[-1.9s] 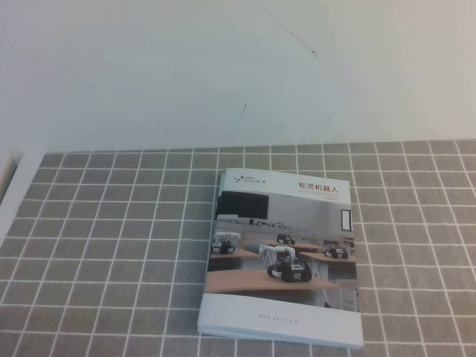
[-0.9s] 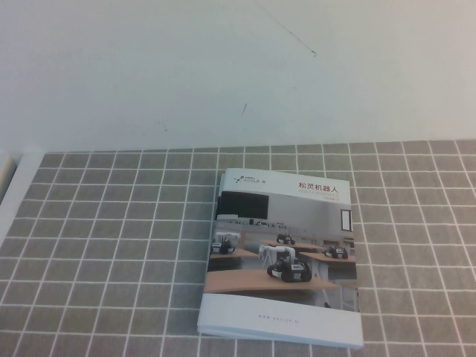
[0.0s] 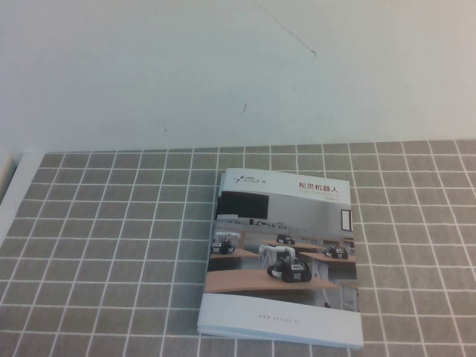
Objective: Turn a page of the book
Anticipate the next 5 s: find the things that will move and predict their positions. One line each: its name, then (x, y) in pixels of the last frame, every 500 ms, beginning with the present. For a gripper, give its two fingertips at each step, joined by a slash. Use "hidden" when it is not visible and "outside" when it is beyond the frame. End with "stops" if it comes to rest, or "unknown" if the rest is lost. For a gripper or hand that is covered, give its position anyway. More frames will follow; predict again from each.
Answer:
robot's left gripper: outside outside outside outside outside outside outside outside outside (134, 225)/(134, 225) (216, 224)/(216, 224)
robot's right gripper: outside outside outside outside outside outside outside outside outside outside (422, 260)/(422, 260)

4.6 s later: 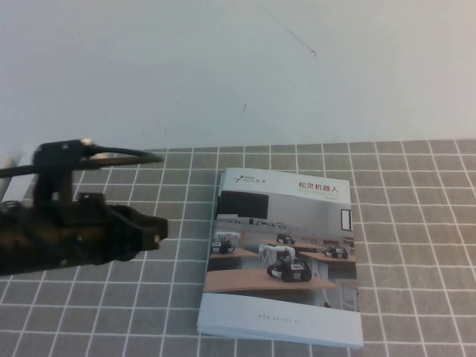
robot's left gripper: (165, 226)/(165, 226) (221, 219)/(221, 219) (218, 249)/(218, 249) stops
robot's right gripper: outside (392, 257)/(392, 257) (354, 237)/(375, 238) (336, 248)/(358, 252) (329, 254)/(349, 258) (316, 243)/(335, 247) (343, 261)/(365, 262) (327, 257)/(348, 262) stops

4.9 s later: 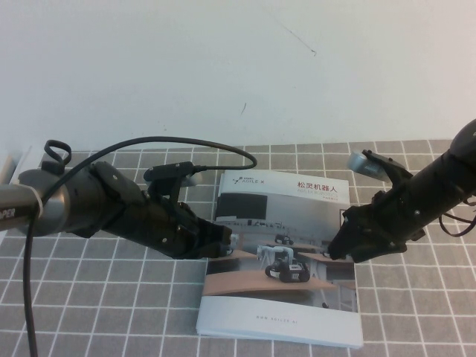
white robotics catalogue: (281, 255) (281, 255) (281, 255) (281, 255) (281, 255) (278, 255) (267, 252) (253, 254) stops
robot's left gripper: (220, 252)/(220, 252) (222, 251)/(222, 251) (223, 248)/(223, 248) (221, 243)/(221, 243) (221, 246)/(221, 246) (221, 246)/(221, 246) (220, 244)/(220, 244) (221, 247)/(221, 247) (234, 244)/(234, 244) (232, 226)/(232, 226) (175, 241)/(175, 241)
robot's right gripper: (331, 254)/(350, 258) (298, 232)/(314, 240) (290, 225)/(304, 234) (338, 235)/(354, 240) (333, 254)/(350, 257) (337, 255)/(354, 257) (324, 246)/(339, 249) (305, 229)/(318, 234) (287, 235)/(299, 239) (287, 240)/(295, 243) (286, 240)/(293, 242)

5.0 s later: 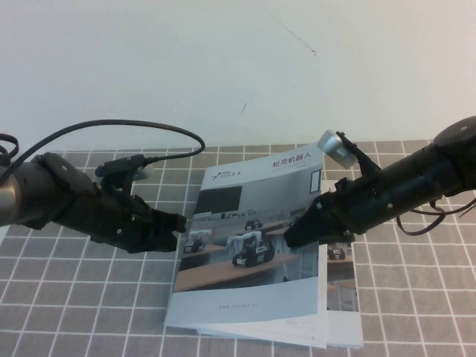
white robotics catalogue: (281, 257) (285, 257) (289, 257) stops
robot's left gripper: (175, 241)/(175, 241) (199, 266)/(199, 266) (220, 260)/(221, 260) (208, 198)/(210, 198) (159, 223)/(161, 224) (140, 218)/(142, 218) (161, 238)/(162, 239) (227, 251)/(229, 252) (239, 252)/(239, 252) (246, 254)/(246, 254) (231, 253)/(232, 254)
robot's right gripper: (286, 240)/(293, 242) (286, 240)/(293, 243) (277, 224)/(284, 228) (271, 209)/(277, 213) (248, 205)/(253, 209) (225, 171)/(230, 175) (217, 182)/(223, 184) (208, 188)/(214, 190) (195, 175)/(201, 176) (197, 184)/(203, 184) (216, 211)/(224, 209)

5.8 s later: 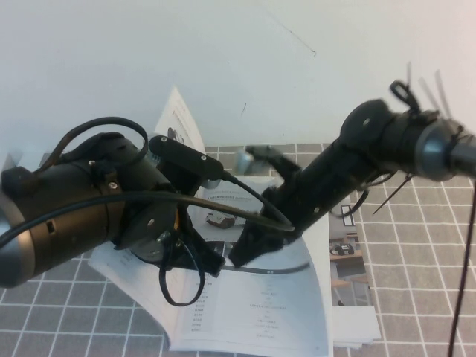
white robotics catalogue: (222, 255) (203, 259) (202, 268) (207, 269) (212, 269) stops
white robotics catalogue: (292, 257) (293, 257) (306, 256) stops
robot's left gripper: (173, 249)/(173, 249) (130, 249)/(130, 249) (133, 281)/(133, 281) (153, 312)/(153, 312) (154, 270)/(154, 270) (17, 171)/(17, 171) outside (13, 279)/(14, 279) (29, 282)/(29, 282) (31, 287)/(31, 287) outside
robot's right gripper: (230, 260)/(237, 256) (248, 302)/(252, 299) (287, 303)/(287, 302) (292, 301)/(292, 301) (300, 263)/(300, 263) (382, 139)/(382, 139) outside outside outside outside outside

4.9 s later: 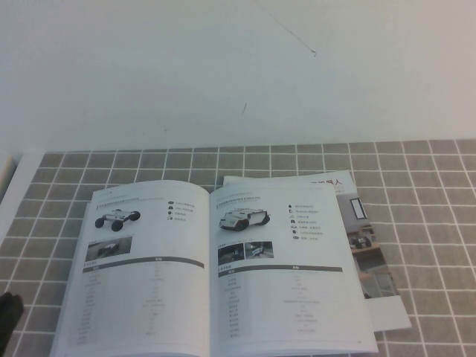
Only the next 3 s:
robot's left gripper: (11, 300)/(12, 300) outside outside outside stops

